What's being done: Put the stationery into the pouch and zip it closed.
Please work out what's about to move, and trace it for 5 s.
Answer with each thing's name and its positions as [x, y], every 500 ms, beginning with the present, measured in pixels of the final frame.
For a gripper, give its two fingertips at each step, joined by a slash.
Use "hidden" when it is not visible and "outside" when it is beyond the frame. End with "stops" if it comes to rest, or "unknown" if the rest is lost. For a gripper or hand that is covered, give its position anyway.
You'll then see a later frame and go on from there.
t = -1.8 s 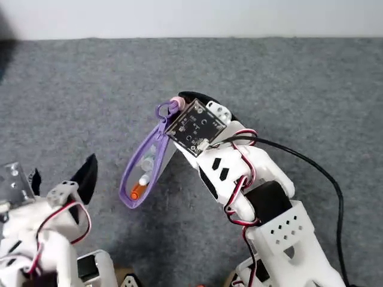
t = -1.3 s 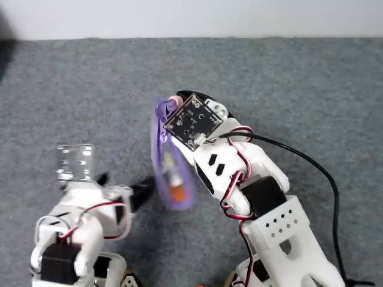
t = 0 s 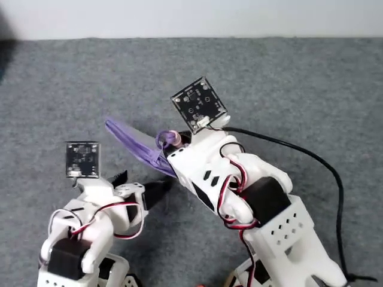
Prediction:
purple mesh zipper pouch: [157, 152] [157, 154] [158, 155] [159, 157] [160, 153] [158, 144] [160, 135] [160, 133] stops
left gripper: [127, 171]/[174, 181] [133, 170]/[179, 179] [140, 168]/[185, 178] [147, 167]/[190, 176] [148, 160]/[193, 167] [142, 162]/[189, 170] [121, 158]/[173, 170] [106, 137]/[159, 154] [119, 132]/[162, 150] [125, 130]/[154, 143] [129, 126]/[147, 135]
right gripper: [165, 141]/[171, 134] [169, 146]/[174, 139] [172, 152]/[178, 145] [175, 157]/[181, 150] [189, 162]/[194, 155] [194, 152]/[199, 145] [194, 137]/[198, 130] [184, 127]/[189, 121] [175, 126]/[179, 120] [170, 128]/[175, 122] [166, 129]/[170, 122]

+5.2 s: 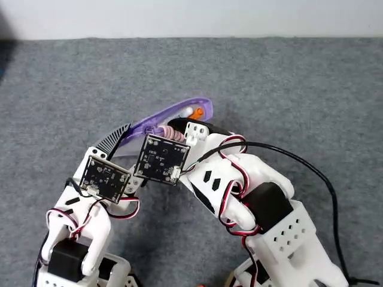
purple mesh zipper pouch: [159, 132] [155, 132] [152, 133] [147, 132] [142, 132] [136, 131] [133, 131] [136, 132] [139, 132] [141, 132] [162, 142]
left gripper: [130, 124]/[144, 132] [134, 142]/[143, 147] [136, 155]/[143, 158] [127, 146]/[146, 156] [118, 137]/[149, 153] [112, 129]/[145, 146] [119, 132]/[131, 135] [130, 136]/[138, 139] [130, 137]/[138, 140] [130, 138]/[138, 141] [110, 126]/[163, 142]
right gripper: [165, 130]/[169, 123] [177, 112]/[181, 105] [183, 100]/[188, 92] [168, 106]/[173, 97] [154, 111]/[158, 102] [142, 116]/[146, 106] [146, 105]/[151, 96] [159, 78]/[166, 70] [174, 39]/[178, 32] [207, 29]/[213, 22] [230, 37]/[240, 31]

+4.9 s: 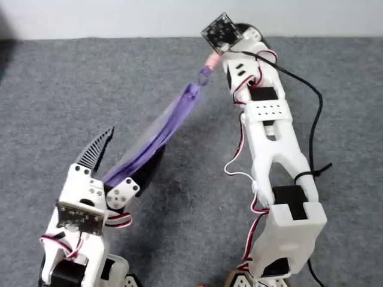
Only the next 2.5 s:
purple mesh zipper pouch: [153, 136] [199, 166] stops
left gripper: [114, 127]/[166, 143] [93, 123]/[150, 135] [98, 139]/[117, 142] [107, 152]/[110, 153] [115, 166]/[119, 167] [119, 176]/[123, 177]
right gripper: [226, 32]/[233, 25] [247, 59]/[268, 54] [268, 94]/[283, 91] [276, 138]/[284, 136] [270, 172]/[275, 170] [266, 192]/[271, 191]

